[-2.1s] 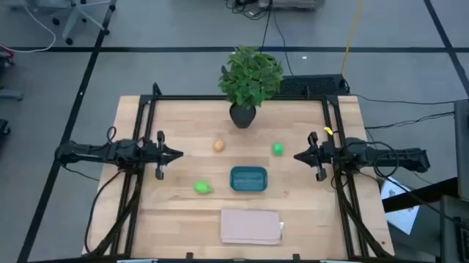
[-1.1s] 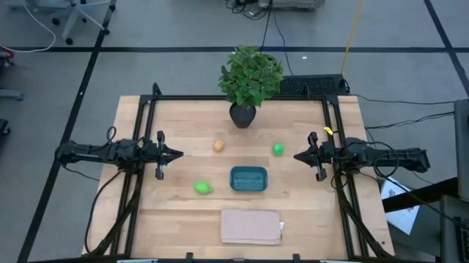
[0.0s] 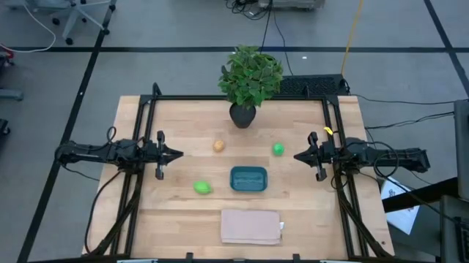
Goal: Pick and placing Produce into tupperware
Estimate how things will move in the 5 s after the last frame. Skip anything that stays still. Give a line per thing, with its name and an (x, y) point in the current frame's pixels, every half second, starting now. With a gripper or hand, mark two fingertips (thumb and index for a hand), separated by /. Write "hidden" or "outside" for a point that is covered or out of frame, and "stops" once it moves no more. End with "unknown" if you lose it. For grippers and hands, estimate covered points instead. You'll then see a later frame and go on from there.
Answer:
robot's left gripper: (183, 153)/(183, 155) (183, 153)/(183, 155) (183, 153)/(183, 155) (183, 153)/(183, 155) (182, 150)/(182, 152) (182, 150)/(182, 151) (186, 148)/(186, 150) (195, 152)/(195, 154) (202, 161)/(201, 163) (201, 173)/(201, 174) (199, 175)/(199, 177)

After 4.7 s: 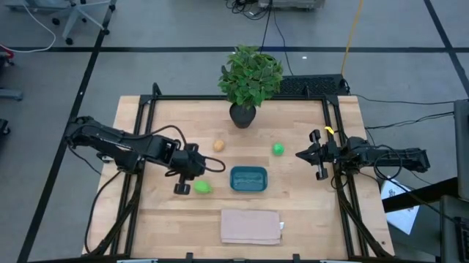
robot's left gripper: (199, 174)/(199, 176) (200, 174)/(199, 176) (200, 170)/(198, 184) (204, 173)/(200, 191) (207, 182)/(202, 199) (207, 179)/(202, 196) (205, 180)/(201, 197) (205, 179)/(201, 196) (204, 182)/(202, 192) (201, 180)/(198, 191) (203, 172)/(199, 183)

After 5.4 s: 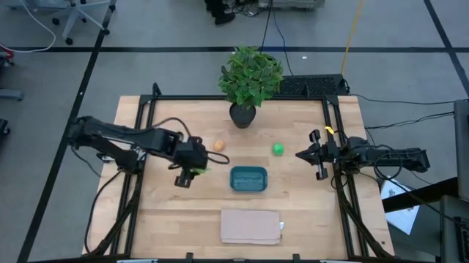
green lime: (199, 168) (205, 162) (215, 161) (226, 165) (233, 163) (243, 166) (247, 171) (249, 176) stops
robot's left gripper: (203, 162)/(200, 174) (206, 156)/(203, 169) (221, 155)/(219, 168) (230, 162)/(228, 174) (235, 157)/(233, 169) (245, 162)/(243, 173) (248, 168)/(247, 179) (249, 171)/(248, 183) stops

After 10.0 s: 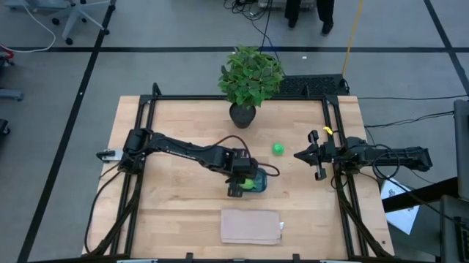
robot's left gripper: (246, 175)/(246, 177) (239, 169)/(239, 171) (228, 148)/(228, 148) (212, 141)/(212, 142) (203, 146)/(203, 146) (201, 150)/(201, 150) stops
robot's right gripper: (294, 156)/(294, 156) (294, 156)/(294, 156) (294, 156)/(294, 156) (294, 156)/(294, 156) (294, 156)/(294, 156) (293, 154)/(293, 154) (293, 139)/(293, 139) (285, 129)/(285, 129) (279, 137)/(281, 132) (275, 140)/(277, 130) (277, 148)/(279, 136)

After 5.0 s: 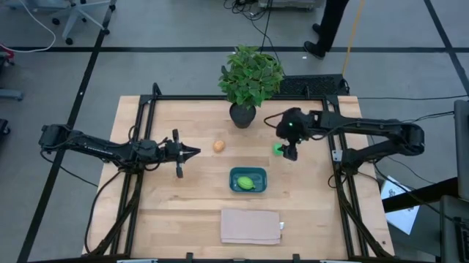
hand on the left: outside outside outside outside outside outside outside (334, 13)/(329, 18) (342, 27)/(336, 32) (351, 39)/(346, 42) (361, 51)/(355, 53)
robot's right gripper: (277, 148)/(279, 136) (281, 151)/(278, 139) (281, 154)/(275, 142) (281, 156)/(273, 142) (279, 155)/(272, 141) (277, 156)/(270, 142) (279, 156)/(272, 142) (278, 155)/(272, 141) (277, 157)/(271, 144) stops

